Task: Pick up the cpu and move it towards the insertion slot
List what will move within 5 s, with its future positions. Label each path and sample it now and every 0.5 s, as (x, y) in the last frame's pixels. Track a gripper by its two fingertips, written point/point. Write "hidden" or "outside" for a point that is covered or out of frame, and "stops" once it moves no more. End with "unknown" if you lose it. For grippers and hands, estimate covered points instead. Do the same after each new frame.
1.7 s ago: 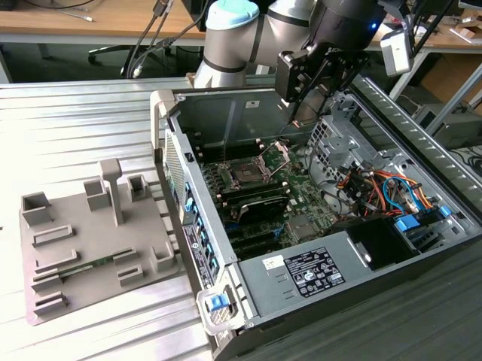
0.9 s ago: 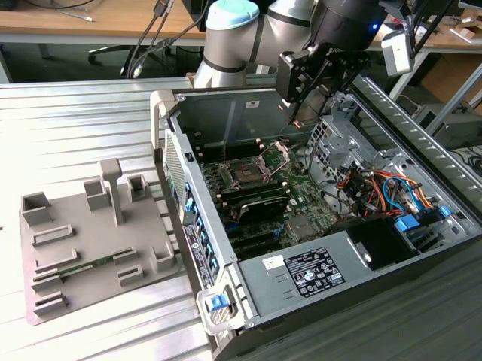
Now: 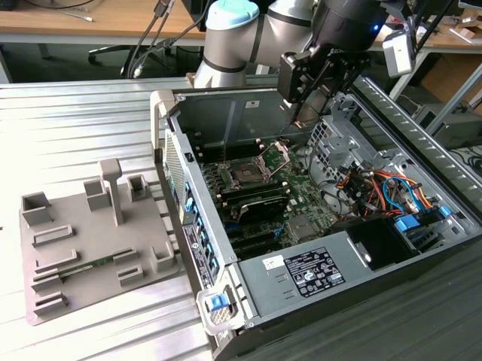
grey CPU: (309, 114) (309, 114) (310, 114) (311, 114) (312, 114) (312, 114) (313, 115) (314, 115) (315, 115) (317, 116) (319, 117)
gripper: (312, 113)/(290, 119) (313, 113)/(290, 119) (313, 113)/(291, 119) (314, 113)/(292, 119) (315, 114)/(292, 119) (315, 114)/(293, 119) (316, 114)/(293, 120) (316, 115)/(294, 120) (317, 115)/(295, 120) (318, 115)/(296, 120) (321, 116)/(299, 121)

